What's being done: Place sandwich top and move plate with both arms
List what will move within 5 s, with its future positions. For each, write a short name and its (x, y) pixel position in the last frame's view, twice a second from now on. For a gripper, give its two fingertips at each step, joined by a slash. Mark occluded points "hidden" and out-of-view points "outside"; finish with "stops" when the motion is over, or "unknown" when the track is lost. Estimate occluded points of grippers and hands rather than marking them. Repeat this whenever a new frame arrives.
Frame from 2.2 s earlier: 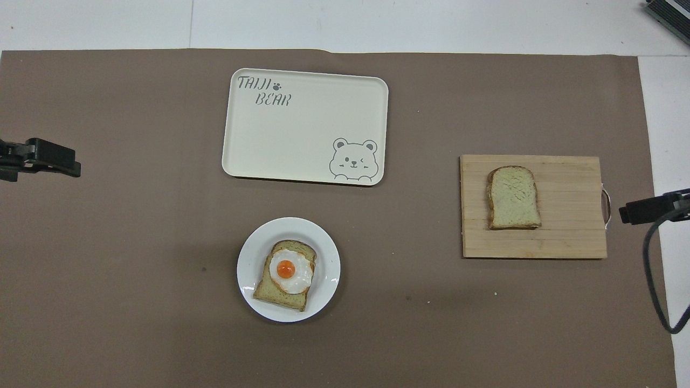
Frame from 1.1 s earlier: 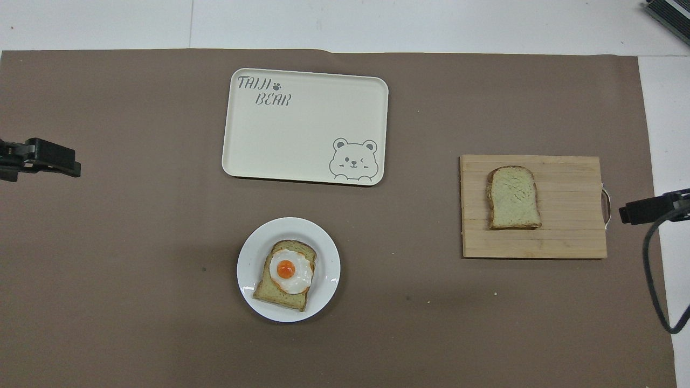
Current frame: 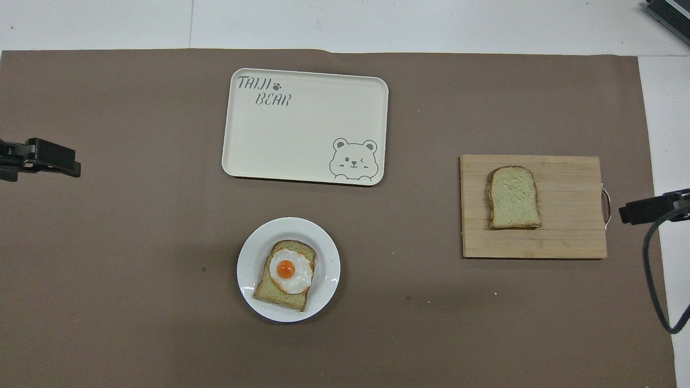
robot's right gripper: outside/(627, 216) outside/(627, 216) outside/(627, 216) outside/(627, 216) outside/(627, 216) outside/(627, 216) outside/(626, 211) (665, 189)/(605, 198) (614, 165)/(563, 172) (575, 161)/(533, 164) (563, 175)/(528, 176)

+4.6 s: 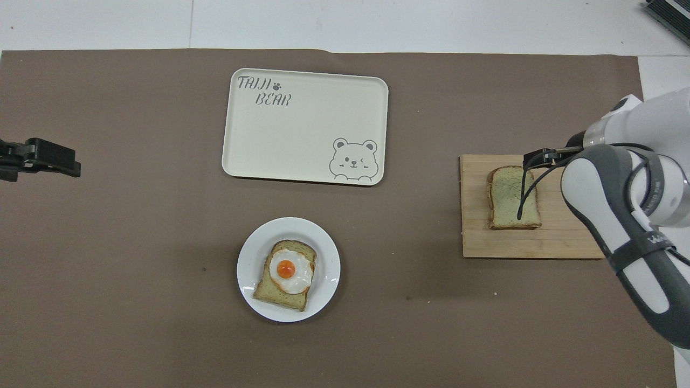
plain bread slice: (514, 197) (514, 197) (514, 197) (513, 197) (512, 197) (508, 189) (472, 194) (407, 211) (339, 230) (302, 248) (286, 262)
robot's left gripper: (74, 170)/(15, 175) (74, 170)/(15, 175) (74, 170)/(15, 175) (74, 170)/(15, 175) (74, 170)/(15, 175) (74, 170)/(15, 175) (74, 170)/(15, 175) (74, 170)/(15, 175) (78, 170)/(19, 174) (80, 170)/(21, 175) (105, 178)/(53, 180)
robot's right gripper: (569, 163)/(529, 165) (559, 179)/(524, 179) (548, 189)/(515, 189) (535, 189)/(522, 188) (531, 188)/(527, 188) (527, 180)/(523, 180) (512, 178)/(508, 178) (426, 198)/(422, 198) (363, 217)/(358, 217) (318, 238)/(313, 238) (304, 249)/(300, 250)

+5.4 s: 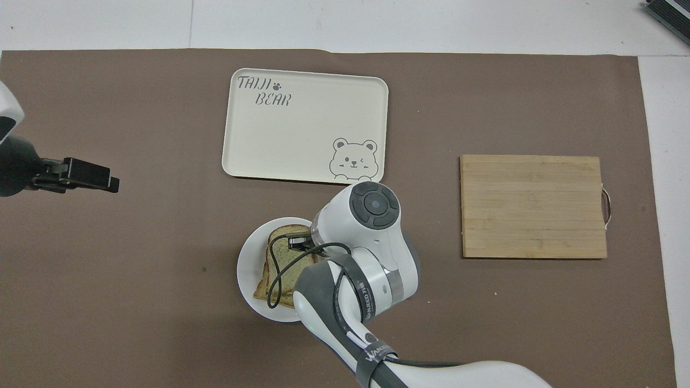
plain bread slice: (293, 261) (293, 260) (293, 260) (293, 260) (293, 260) (293, 260) (293, 260) (292, 265) (281, 249) (270, 211) (270, 157)
white round plate: (288, 269) (288, 269) (288, 269) (288, 269) (288, 269) (288, 269) (288, 269) (289, 270) (279, 255) (269, 219) (268, 167)
bread slice with egg topping: (286, 276) (286, 276) (286, 276) (286, 276) (286, 276) (286, 276) (286, 276) (285, 277) (276, 261) (267, 225) (267, 174)
robot's left gripper: (113, 185)/(64, 186) (116, 195)/(71, 191) (146, 211)/(111, 202) (190, 234)/(163, 229) (227, 260)/(205, 254) (241, 266)/(225, 262) (261, 268)/(250, 265) (257, 266)/(255, 266) (246, 255)/(245, 254) (237, 224)/(235, 224) (234, 173)/(232, 174)
robot's right gripper: (314, 249)/(310, 249) (326, 246)/(304, 246) (395, 184)/(353, 185) (470, 162)/(424, 162) (569, 164)/(514, 165) (650, 174)/(583, 174) outside/(621, 185) outside/(630, 201) outside/(632, 209) stops

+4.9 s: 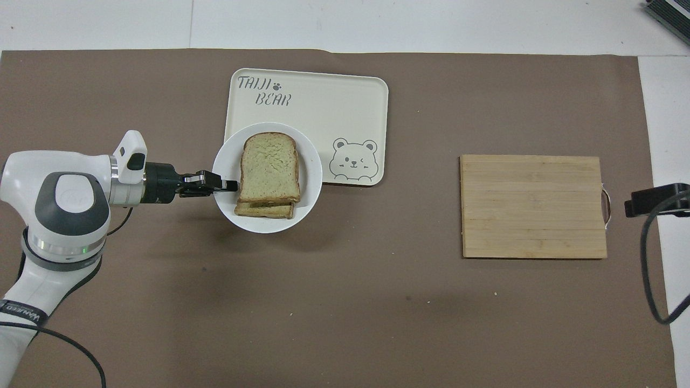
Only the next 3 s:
plain bread slice: (270, 168) (274, 129) (293, 114) (299, 115) stops
white round plate: (267, 178) (271, 140) (288, 124) (295, 125) stops
bread slice with egg topping: (266, 184) (270, 146) (289, 130) (296, 130) stops
robot's left gripper: (235, 184)/(233, 185) (237, 147)/(235, 148) (258, 132)/(256, 133) (267, 132)/(261, 136) (238, 110)/(216, 127) (165, 134)/(125, 141) (99, 152)/(43, 152)

